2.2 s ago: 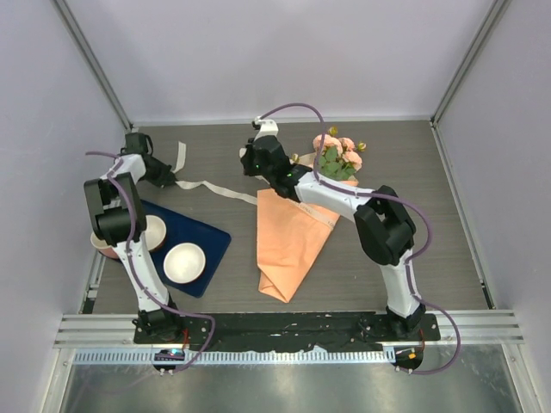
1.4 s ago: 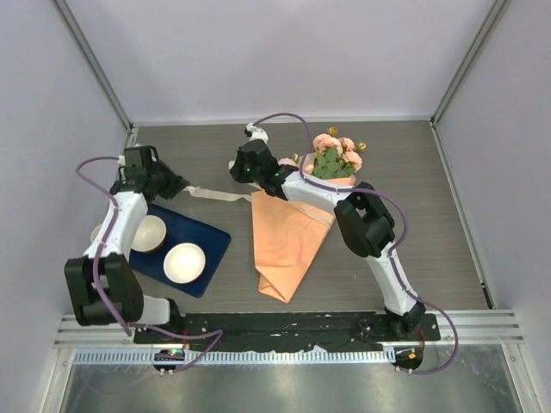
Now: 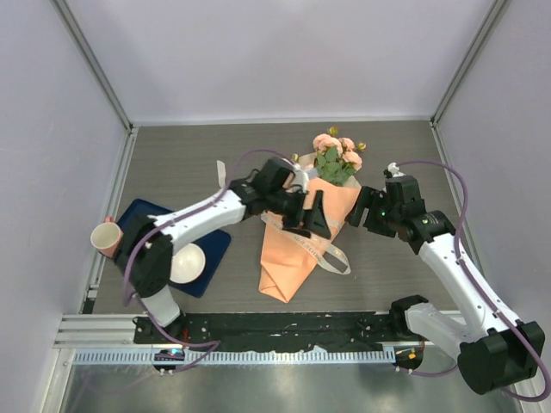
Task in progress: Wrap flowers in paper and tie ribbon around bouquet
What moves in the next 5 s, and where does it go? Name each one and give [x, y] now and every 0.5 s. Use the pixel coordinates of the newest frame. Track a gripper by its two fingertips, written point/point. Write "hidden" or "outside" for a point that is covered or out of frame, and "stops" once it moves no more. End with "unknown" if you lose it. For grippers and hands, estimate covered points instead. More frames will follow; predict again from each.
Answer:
cream printed ribbon: [293, 225] [293, 225] [293, 225] [293, 225] [293, 224] [291, 217] [291, 208] stops
robot's left gripper: [310, 234]/[329, 234] [226, 205]/[243, 184] [242, 196]/[262, 186] [286, 194]/[299, 192] [297, 200]/[313, 206] [299, 200]/[310, 203] [287, 189]/[298, 191] [312, 214]/[325, 221] [310, 205]/[320, 223] [292, 206]/[299, 219] [289, 206]/[299, 218]
robot's right gripper: [346, 220]/[368, 226] [332, 244]/[356, 251] [330, 251]/[350, 254] [339, 257]/[339, 257] [337, 250]/[337, 250] [335, 218]/[335, 218] [324, 153]/[324, 153] [335, 150]/[335, 150] [333, 179]/[333, 179] [323, 194]/[323, 194] [315, 170]/[322, 179]

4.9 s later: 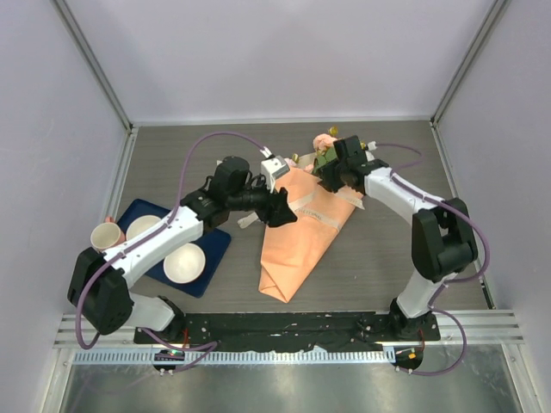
robot's left gripper: [288, 207]/[297, 218] [307, 203]/[319, 210] [309, 213]/[319, 222] [306, 212]/[316, 228] [311, 208]/[318, 223] [317, 205]/[324, 221] [318, 203]/[326, 221] [323, 209]/[323, 212] [324, 212]/[324, 212] [322, 215]/[322, 215] [317, 212]/[317, 212]
robot's right gripper: [317, 175]/[321, 182] [333, 186]/[348, 186] [327, 191]/[341, 187] [329, 194]/[330, 194] [326, 192]/[326, 192] [336, 186]/[336, 186] [333, 188]/[333, 188] [334, 187]/[334, 187] [325, 180]/[325, 180] [320, 211]/[320, 211] [336, 208]/[352, 215]

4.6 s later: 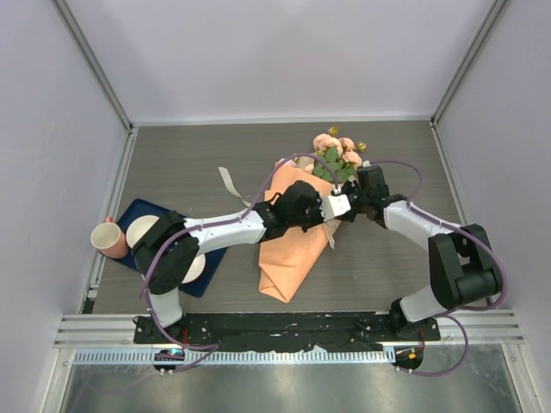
cream printed ribbon: [291, 214] [288, 215] [286, 216] [282, 219] [282, 223] [287, 221] [297, 221] stops
robot's left gripper: [321, 213]/[321, 213] [318, 211]/[318, 211] [319, 213]/[319, 213] [288, 185]/[304, 192] [223, 202]/[245, 190] [237, 197]/[237, 197] [220, 189]/[220, 189] [220, 208]/[236, 196] [232, 218]/[247, 199] [241, 227]/[252, 204] [243, 229]/[253, 206]
robot's right gripper: [321, 211]/[323, 212] [336, 214]/[353, 219] [321, 227]/[334, 228] [329, 244]/[329, 244] [341, 248]/[341, 248] [345, 236]/[345, 236] [392, 243]/[392, 243] [385, 236]/[401, 251] [354, 231]/[359, 248] [348, 238]/[350, 248] [351, 240]/[351, 240]

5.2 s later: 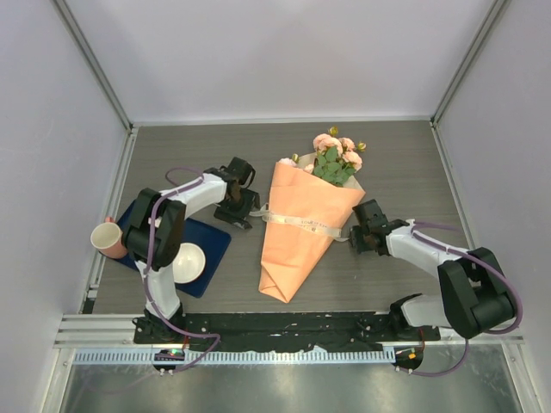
robot's left gripper: [249, 226]/[256, 209] [237, 202]/[237, 202] [180, 203]/[180, 203] [158, 212]/[158, 212] [161, 211]/[161, 211] [161, 209]/[161, 209] [213, 188]/[213, 188] [226, 197]/[226, 197] [191, 196]/[212, 176] [245, 237]/[260, 212] [268, 228]/[269, 206]
robot's right gripper: [352, 239]/[352, 239] [376, 229]/[376, 229] [415, 237]/[415, 237] [431, 250]/[431, 250] [439, 249]/[439, 249] [440, 249]/[440, 249] [424, 216]/[424, 216] [402, 204]/[402, 204] [410, 206]/[431, 228] [362, 213]/[383, 230] [360, 210]/[379, 228]

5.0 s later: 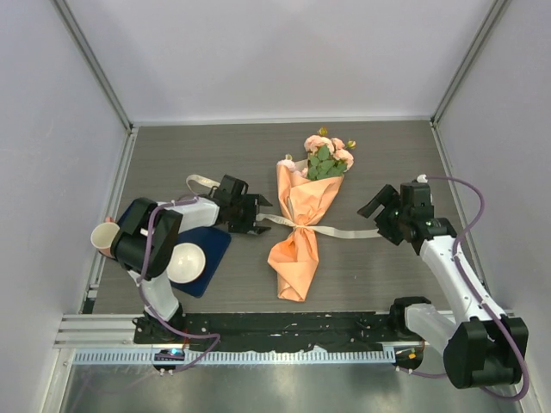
cream printed ribbon: [300, 226] [303, 225] [312, 226] [311, 226] [309, 220] [293, 214] [286, 215] [285, 217] [285, 217] [282, 217] [277, 218]
robot's left gripper: [268, 227]/[269, 207] [261, 203]/[261, 203] [286, 195]/[286, 195] [313, 212]/[313, 212] [312, 224]/[312, 224] [305, 239]/[305, 239] [301, 242]/[301, 242] [309, 237]/[309, 237] [307, 240]/[307, 240] [318, 236]/[318, 236] [307, 221]/[307, 221]
robot's right gripper: [359, 212]/[378, 230] [361, 230]/[378, 252] [374, 225]/[391, 244] [385, 227]/[388, 230] [371, 204]/[371, 204] [269, 183]/[269, 183] [258, 198]/[269, 200] [326, 216]/[334, 222] [315, 214]/[323, 221] [313, 211]/[327, 215] [301, 238]/[313, 231]

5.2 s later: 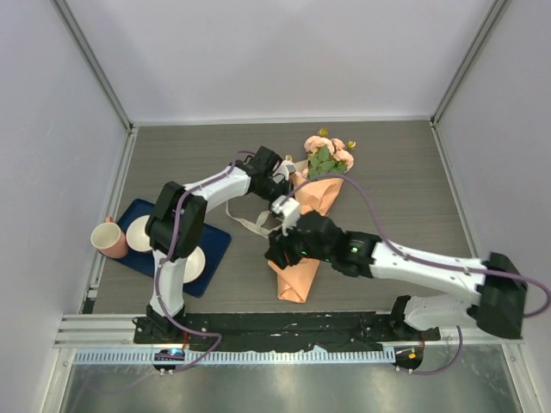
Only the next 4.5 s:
cream printed ribbon: [275, 219] [275, 217] [275, 217] [277, 217] [277, 217] [278, 222] [285, 224] stops
robot's left gripper: [303, 222]/[303, 222] [300, 222]/[300, 222] [292, 223]/[292, 223] [290, 222]/[290, 222] [286, 225]/[286, 225] [284, 225]/[284, 225] [286, 216]/[286, 216] [293, 219]/[293, 219] stops
robot's right gripper: [267, 253]/[277, 244] [255, 241]/[263, 230] [257, 238]/[263, 227] [256, 234]/[263, 224] [258, 226]/[258, 226] [261, 226]/[261, 226] [304, 234]/[304, 234] [317, 258]/[326, 256] [289, 232]/[303, 224] [283, 231]/[291, 224]

